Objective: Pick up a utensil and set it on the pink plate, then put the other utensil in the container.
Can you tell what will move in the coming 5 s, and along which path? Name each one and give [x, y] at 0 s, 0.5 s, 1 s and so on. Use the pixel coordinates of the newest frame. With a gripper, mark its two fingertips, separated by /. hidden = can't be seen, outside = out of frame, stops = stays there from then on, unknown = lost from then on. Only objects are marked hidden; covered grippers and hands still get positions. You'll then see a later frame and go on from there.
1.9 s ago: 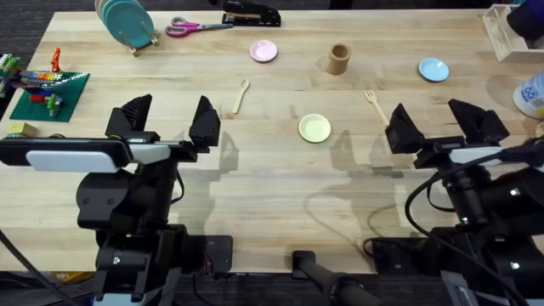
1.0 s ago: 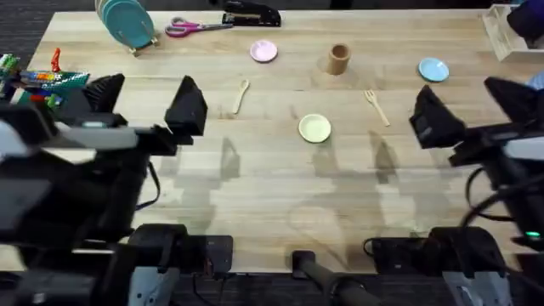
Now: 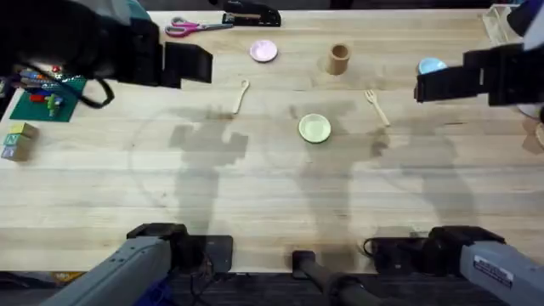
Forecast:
wooden spoon: [241, 96] [241, 96] [241, 96] [241, 96] [241, 96] [240, 95] [238, 90] [241, 68] [245, 47] [254, 38] [262, 49]
robot's left gripper: [146, 68]/[199, 73] [161, 70]/[209, 74] [182, 51]/[227, 62] [213, 72]/[246, 81] [221, 85]/[251, 93] [231, 90]/[241, 92] [238, 92]/[238, 92] [234, 61]/[234, 61] [251, 38]/[251, 38] [259, 36]/[259, 36] [265, 47]/[265, 47]
robot's right gripper: [420, 91]/[471, 88] [410, 92]/[459, 89] stops

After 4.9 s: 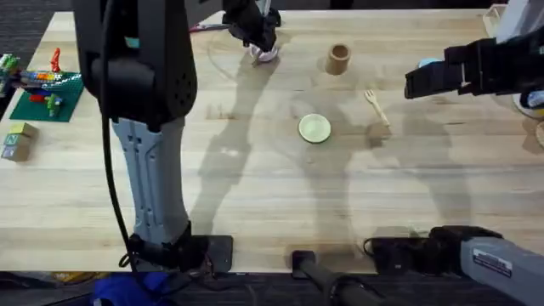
robot's left gripper: [265, 46]/[265, 46] [265, 46]/[265, 46] [251, 43]/[280, 52] [247, 30]/[279, 39] [237, 7]/[275, 18] [237, 31]/[277, 44] [231, 63]/[270, 80] [231, 67]/[254, 96] [240, 68]/[258, 101] stops
robot's right gripper: [410, 92]/[459, 88] [410, 92]/[459, 88] [410, 92]/[459, 88] [410, 92]/[459, 88] [406, 94]/[453, 91] [404, 89]/[451, 84] [404, 88]/[451, 83] [404, 88]/[450, 84] [406, 88]/[453, 83] [397, 90]/[440, 81] [382, 103]/[418, 94]

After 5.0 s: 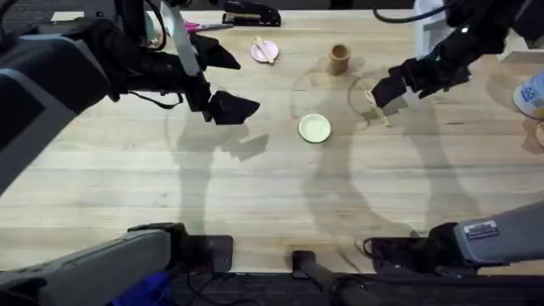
wooden fork: [377, 107] [377, 107] [377, 106] [377, 105] [382, 88] [395, 48] hidden hidden [363, 0] [353, 11] [344, 26]
robot's right gripper: [382, 103]/[418, 94] [365, 105]/[397, 95] [373, 99]/[378, 98] [376, 99]/[376, 99] [379, 87]/[379, 87] [397, 34]/[397, 34] outside outside outside outside [347, 19]/[347, 19]

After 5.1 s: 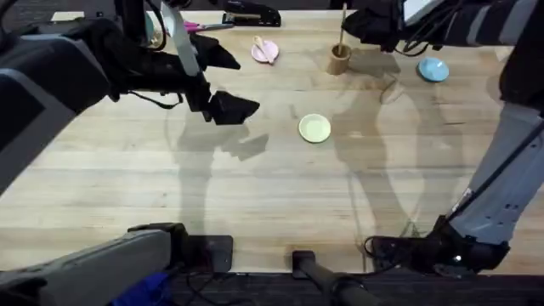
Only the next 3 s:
wooden fork: [343, 29] [340, 39] [336, 44] stops
robot's right gripper: [346, 23]/[346, 23] [342, 34]/[342, 34] [341, 47]/[343, 22] [342, 44]/[341, 25] [355, 1]/outside [346, 45]/[374, 31] [365, 79]/[404, 60]

